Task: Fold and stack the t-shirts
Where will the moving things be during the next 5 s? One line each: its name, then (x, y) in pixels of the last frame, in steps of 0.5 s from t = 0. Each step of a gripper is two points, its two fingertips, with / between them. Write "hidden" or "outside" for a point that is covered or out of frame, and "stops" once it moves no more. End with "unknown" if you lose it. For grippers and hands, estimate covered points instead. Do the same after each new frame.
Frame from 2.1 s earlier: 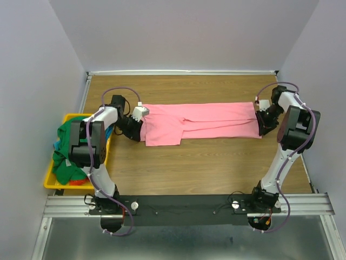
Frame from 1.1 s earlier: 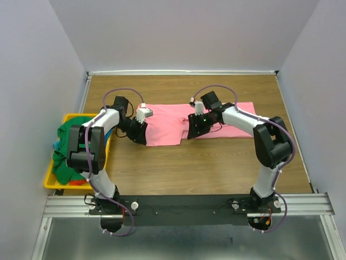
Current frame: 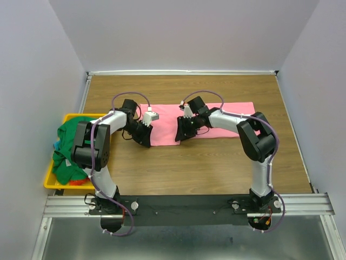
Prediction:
pink t-shirt: (198, 122) (198, 122) (198, 122) (198, 121) (198, 121) (198, 121) (198, 121) (198, 121) (198, 121) (197, 125) (197, 132)
robot's left gripper: (149, 145)/(150, 146) (149, 145)/(150, 146) (150, 141)/(150, 141) (151, 116)/(151, 116) (152, 111)/(152, 111) (149, 120)/(149, 120) (146, 125)/(148, 126) (153, 120)/(154, 121) (155, 120)/(155, 120) (156, 88)/(157, 88) (159, 108)/(160, 108)
robot's right gripper: (175, 141)/(180, 140) (175, 143)/(178, 142) (175, 138)/(175, 138) (177, 120)/(177, 120) (177, 117)/(177, 117) (179, 122)/(179, 122) (178, 125)/(181, 125) (203, 116)/(205, 115) (222, 119)/(223, 118) (215, 132)/(216, 132) (221, 137)/(221, 137)

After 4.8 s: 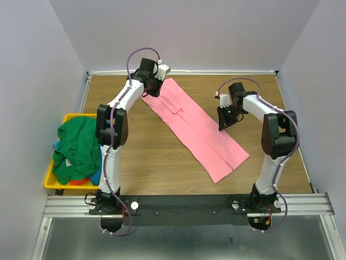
pink t-shirt: (196, 130) (197, 134) (190, 139) (190, 135) (191, 129) (192, 122) (191, 121) stops
robot's left gripper: (158, 95)/(159, 95) (163, 107)/(163, 107) (166, 99)/(167, 99) (170, 114)/(171, 115) (170, 109)/(171, 110) (167, 102)/(168, 103) (161, 98)/(167, 101) (173, 114)/(175, 118) (173, 143)/(174, 145) (169, 131)/(173, 140) (169, 95)/(175, 116)
robot's right gripper: (219, 130)/(220, 130) (216, 147)/(216, 147) (205, 134)/(206, 134) (200, 116)/(200, 116) (201, 106)/(201, 106) (201, 100)/(201, 100) (197, 99)/(204, 98) (207, 109)/(208, 108) (206, 143)/(207, 143) (203, 132)/(208, 128) (206, 117)/(213, 100)

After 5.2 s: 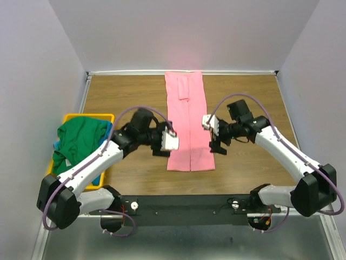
pink t-shirt: (189, 122) (189, 122) (189, 122) (188, 124) (188, 128) (188, 125) (187, 119) (186, 115) (185, 112) stops
robot's left gripper: (173, 131)/(172, 149) (172, 165)/(169, 174) (173, 165)/(171, 171) (172, 167)/(172, 167) (173, 170)/(173, 170) (170, 150)/(170, 150) (170, 131)/(170, 131) (169, 117)/(169, 117) (168, 111)/(168, 111) (167, 105)/(167, 105) (168, 100)/(168, 105)
robot's right gripper: (210, 151)/(211, 133) (210, 172)/(208, 163) (210, 170)/(208, 164) (208, 165)/(208, 165) (206, 172)/(206, 172) (202, 159)/(202, 159) (202, 138)/(202, 138) (200, 123)/(200, 123) (200, 118)/(200, 118) (199, 115)/(199, 115) (198, 111)/(199, 105)

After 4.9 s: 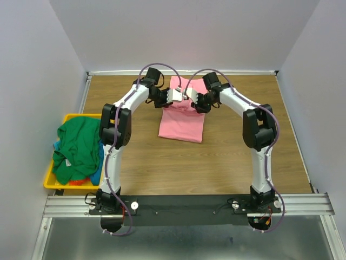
pink t-shirt: (184, 110) (184, 110) (184, 111) (184, 112) (184, 113) (184, 113) (184, 113) (184, 113) (185, 113) (186, 114) (187, 127)
robot's left gripper: (168, 103)/(167, 107) (162, 102)/(163, 108) (168, 134)/(169, 136) (169, 137)/(171, 138) (170, 135)/(172, 138) (164, 134)/(165, 142) (168, 139)/(167, 147) (168, 143)/(168, 144) (168, 134)/(168, 134) (169, 142)/(169, 142) (173, 132)/(173, 132)
robot's right gripper: (198, 112)/(198, 110) (198, 105)/(202, 100) (191, 133)/(193, 133) (196, 140)/(197, 141) (202, 137)/(203, 136) (206, 142)/(207, 136) (206, 144)/(206, 137) (205, 141)/(205, 140) (206, 135)/(206, 135) (212, 139)/(212, 139) (215, 137)/(215, 137)

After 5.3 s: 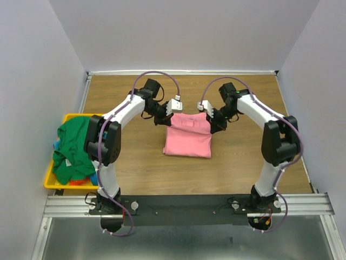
pink t-shirt: (188, 135) (188, 140) (188, 145) (188, 150) (188, 150) (188, 150) (188, 148) (189, 146) stops
robot's left gripper: (171, 125)/(171, 125) (169, 137)/(169, 137) (170, 132)/(170, 138) (186, 129)/(185, 136) (188, 138)/(187, 144) (188, 143)/(188, 143) (188, 135)/(188, 135) (189, 123)/(189, 123) (185, 119)/(184, 124) (178, 126)/(178, 129) (175, 130)/(176, 132)
robot's right gripper: (211, 132)/(211, 132) (209, 143)/(209, 143) (206, 137)/(208, 133) (196, 127)/(196, 127) (190, 129)/(190, 130) (189, 136)/(189, 136) (189, 138)/(189, 138) (189, 138)/(189, 138) (190, 137)/(190, 137) (191, 129)/(192, 129) (196, 119)/(200, 118)

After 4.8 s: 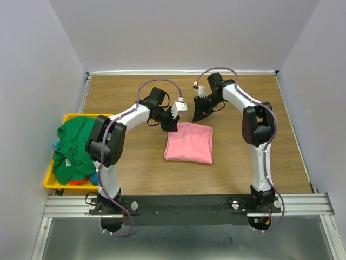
pink t-shirt: (189, 143) (189, 143) (189, 143) (189, 143) (189, 143) (189, 143) (189, 143) (189, 141) (189, 138) (189, 134) (187, 130)
robot's left gripper: (177, 128)/(177, 130) (174, 128)/(175, 130) (172, 118)/(174, 122) (171, 122)/(173, 126) (171, 121)/(172, 125) (171, 123)/(172, 127) (171, 125)/(172, 126) (171, 125)/(171, 125) (171, 125)/(171, 125) (170, 115)/(170, 115) (163, 107)/(167, 111)
robot's right gripper: (193, 122)/(195, 121) (204, 122)/(208, 121) (206, 127)/(210, 125) (205, 130)/(210, 127) (208, 125)/(211, 122) (206, 130)/(209, 126) (207, 131)/(208, 129) (209, 122)/(209, 122) (212, 125)/(212, 125) (211, 123)/(211, 123) (203, 115)/(214, 110)

